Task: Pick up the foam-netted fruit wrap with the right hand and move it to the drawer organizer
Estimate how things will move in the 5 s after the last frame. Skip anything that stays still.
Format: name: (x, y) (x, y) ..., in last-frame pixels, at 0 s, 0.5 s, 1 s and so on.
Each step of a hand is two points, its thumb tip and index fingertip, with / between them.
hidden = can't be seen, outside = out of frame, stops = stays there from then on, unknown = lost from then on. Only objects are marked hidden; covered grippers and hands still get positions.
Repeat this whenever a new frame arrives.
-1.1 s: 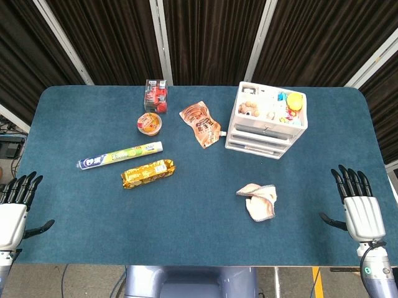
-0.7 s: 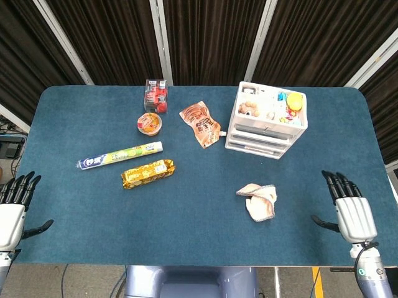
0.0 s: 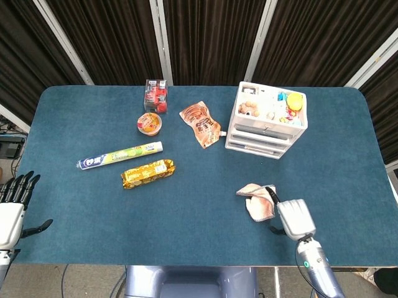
pale pink netted fruit wrap: (259, 201) (259, 201) (256, 201) (254, 197) (254, 178) (269, 152) (287, 135) (280, 133) (279, 131) (280, 128) (278, 128)
right robot hand: (270, 227)/(266, 187) (262, 219)/(260, 184) (259, 212)/(260, 192) (257, 204)/(258, 189) (260, 187)/(263, 171) (276, 162)/(283, 146) (292, 146)/(302, 133) (286, 143)/(295, 129) (285, 140)/(293, 126) (286, 137)/(293, 123) (284, 137)/(292, 122)

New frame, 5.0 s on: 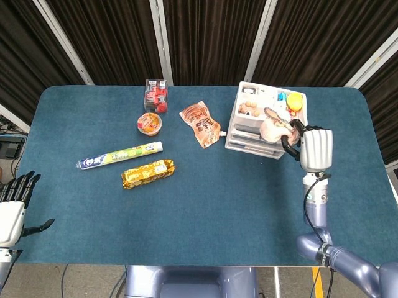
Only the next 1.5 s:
pale pink netted fruit wrap: (278, 128) (274, 130) (268, 134) (262, 142)
right robot hand: (284, 137)/(292, 122) (279, 138)/(286, 124) (273, 143)/(279, 128) (266, 154)/(272, 137)

